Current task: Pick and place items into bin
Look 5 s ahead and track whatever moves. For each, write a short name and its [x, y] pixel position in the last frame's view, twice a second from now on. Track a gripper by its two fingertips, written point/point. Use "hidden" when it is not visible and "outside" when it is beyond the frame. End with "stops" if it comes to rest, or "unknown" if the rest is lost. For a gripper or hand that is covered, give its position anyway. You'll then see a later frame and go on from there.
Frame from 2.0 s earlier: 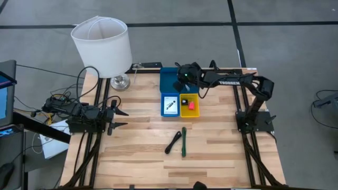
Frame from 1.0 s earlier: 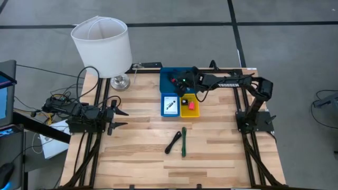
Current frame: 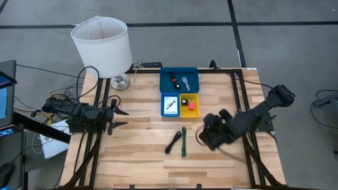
robot's left gripper: [129, 115]/[128, 123] [129, 114]/[129, 121] [130, 111]/[129, 118] [130, 116]/[127, 123] [136, 124]/[132, 132] [157, 123]/[158, 131] [169, 131]/[171, 138] [170, 137]/[173, 142] [174, 141]/[177, 147] [176, 145]/[177, 148] [179, 126]/[179, 128]
robot's right gripper: [204, 124]/[208, 119] [193, 135]/[197, 131] [192, 133]/[196, 129] [193, 129]/[197, 125] [194, 128]/[198, 125] [196, 132]/[199, 128] [198, 136]/[201, 132] [200, 146]/[203, 142] [200, 149]/[202, 145] [200, 147]/[203, 143] [200, 134]/[203, 130]

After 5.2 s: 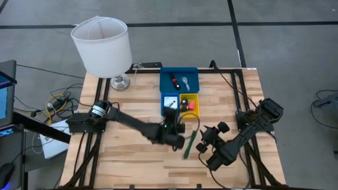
black coiled cable: [173, 131] [173, 95] [173, 84] stops
robot's left gripper: [178, 110]/[178, 111] [173, 79]/[173, 81] [175, 72]/[175, 75] [176, 68]/[177, 72] [177, 86]/[178, 90] [184, 119]/[185, 124] [174, 141]/[174, 146] [154, 146]/[154, 153] [140, 141]/[138, 148] [139, 123]/[138, 130] [141, 116]/[140, 123]
robot's right gripper: [200, 129]/[204, 126] [205, 123]/[209, 120] [206, 118]/[209, 114] [206, 117]/[209, 114] [207, 127]/[211, 124] [200, 158]/[203, 154] [195, 164]/[197, 159] [181, 155]/[182, 149] [189, 147]/[188, 142] [192, 142]/[190, 138] [193, 142]/[191, 139]

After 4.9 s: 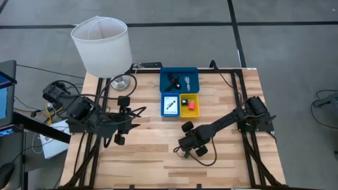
green coiled cable: [190, 145] [186, 141] [177, 127] [179, 87] stops
robot's left gripper: [141, 117]/[140, 124] [141, 113]/[141, 120] [140, 113]/[139, 119] [139, 116]/[138, 123] [139, 116]/[138, 123] [139, 116]/[138, 122] [141, 116]/[141, 123] [138, 100]/[136, 107] [129, 92]/[128, 98] [125, 101]/[124, 107] [124, 104]/[123, 110]
robot's right gripper: [193, 142]/[190, 138] [189, 141]/[189, 141] [182, 124]/[182, 124] [182, 86]/[182, 86] [187, 72]/[187, 71] [183, 72]/[183, 70] [179, 80]/[180, 78] [160, 100]/[160, 98] [195, 103]/[193, 101] [228, 102]/[227, 100] [241, 111]/[239, 109]

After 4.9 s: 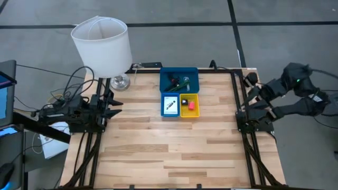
robot's left gripper: [123, 103]/[122, 109] [124, 105]/[123, 110] [129, 106]/[128, 112] [131, 109]/[131, 114] stops
robot's right gripper: [242, 109]/[240, 107] [233, 121]/[232, 119] [222, 126]/[221, 125] [214, 126]/[213, 124] stops

